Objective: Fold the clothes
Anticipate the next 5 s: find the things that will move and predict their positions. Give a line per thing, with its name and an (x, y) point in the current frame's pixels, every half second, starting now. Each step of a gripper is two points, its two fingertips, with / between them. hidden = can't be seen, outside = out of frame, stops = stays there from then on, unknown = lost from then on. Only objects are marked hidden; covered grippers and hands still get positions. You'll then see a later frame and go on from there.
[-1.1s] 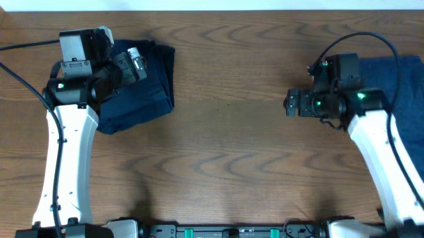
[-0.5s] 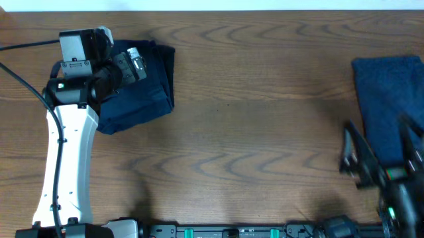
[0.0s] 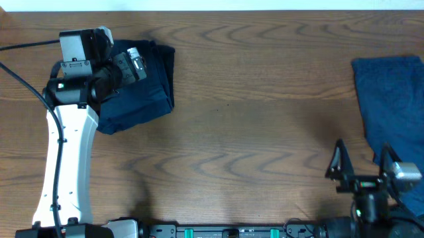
robot's left gripper: (115, 71)/(146, 59) (115, 71)/(146, 59) (115, 71)/(146, 59) (115, 71)/(146, 59) (115, 71)/(146, 59) (107, 67)/(143, 59) (101, 131)/(145, 141) (129, 127)/(165, 135) (137, 126)/(169, 131) (132, 133)/(163, 134) (131, 134)/(163, 135)
robot's right gripper: (339, 138)/(381, 140) (315, 127)/(350, 127) (307, 132)/(342, 132) stops

